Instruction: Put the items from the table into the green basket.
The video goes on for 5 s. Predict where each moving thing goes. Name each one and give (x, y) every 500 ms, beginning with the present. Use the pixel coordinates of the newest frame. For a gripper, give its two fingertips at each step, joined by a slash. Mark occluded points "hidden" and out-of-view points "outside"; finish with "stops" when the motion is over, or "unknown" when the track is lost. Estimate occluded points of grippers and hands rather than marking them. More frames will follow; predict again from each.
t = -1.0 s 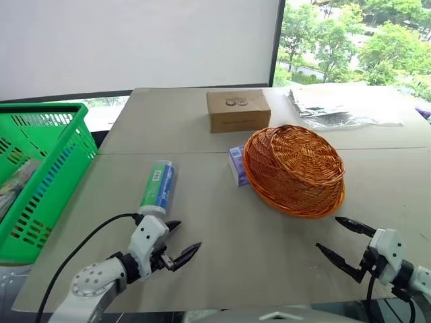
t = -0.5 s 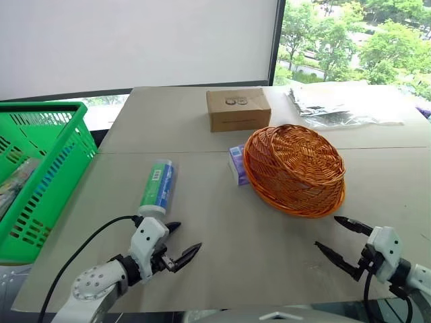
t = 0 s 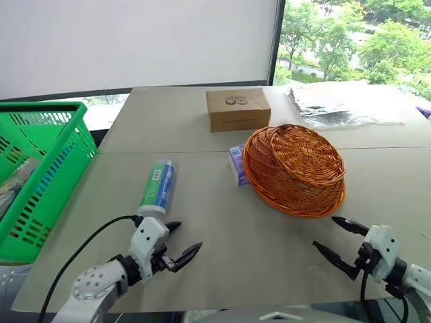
orange wicker basket: (294, 171) (289, 167) (294, 143) (295, 142) (322, 115) (364, 75) (350, 105) (331, 119) (332, 122) (336, 124) (337, 127)
green and blue tube: (157, 188) (154, 188) (159, 186) (160, 185) (162, 184) (165, 183) (162, 185) (159, 187) (163, 185) stops
purple tissue pack: (253, 164) (250, 163) (255, 161) (256, 161) (260, 160) (265, 157) (263, 157) (260, 157) (264, 157) (267, 159) (268, 161)
left gripper: (181, 222)/(203, 243) (190, 211)/(209, 235) (188, 200)/(209, 222) (189, 199)/(210, 220) (191, 196)/(213, 218) (191, 192)/(213, 213) (194, 139)/(221, 162) (201, 128)/(227, 155) (158, 167)/(183, 173) (151, 180)/(173, 180) (154, 185)/(175, 183)
right gripper: (331, 217)/(312, 242) (314, 209)/(295, 214) (302, 171)/(294, 174) (305, 166)/(300, 164) (318, 134)/(314, 133) (331, 94)/(328, 100) (364, 125)/(357, 133) (381, 126)/(360, 147) (338, 146)/(324, 168) (320, 152)/(310, 176) (313, 154)/(305, 181)

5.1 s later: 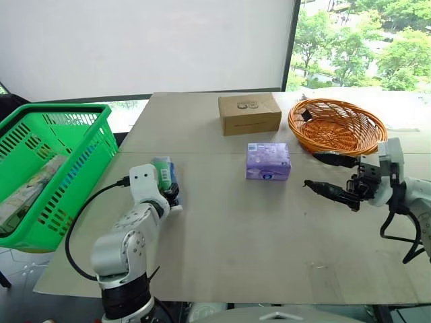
orange wicker basket: (337, 128) (341, 126) (344, 124) (345, 126) (347, 128) (329, 125) (313, 123) (302, 122) (317, 124) (351, 132) (351, 132)
purple tissue pack: (268, 161) (271, 160) (273, 158) (274, 158) (275, 158) (261, 157) (250, 157) (229, 145) (156, 97) (68, 120) (61, 138)
left gripper: (154, 186)/(176, 183) (77, 161)/(94, 159) (20, 135)/(31, 138) (121, 132)/(132, 146) (222, 128)/(232, 154) (248, 136)/(255, 164) (247, 139)/(253, 163) (232, 129)/(238, 148) (152, 80)/(166, 93) (57, 108)/(77, 110) (28, 106)/(48, 116)
right gripper: (312, 155)/(304, 182) (302, 136)/(295, 165) (294, 121)/(288, 151) (303, 138)/(293, 166) (311, 155)/(297, 181) (322, 165)/(305, 190) (326, 164)/(307, 190) (321, 159)/(302, 186) (279, 136)/(267, 168) (257, 120)/(250, 154) (259, 123)/(252, 156)

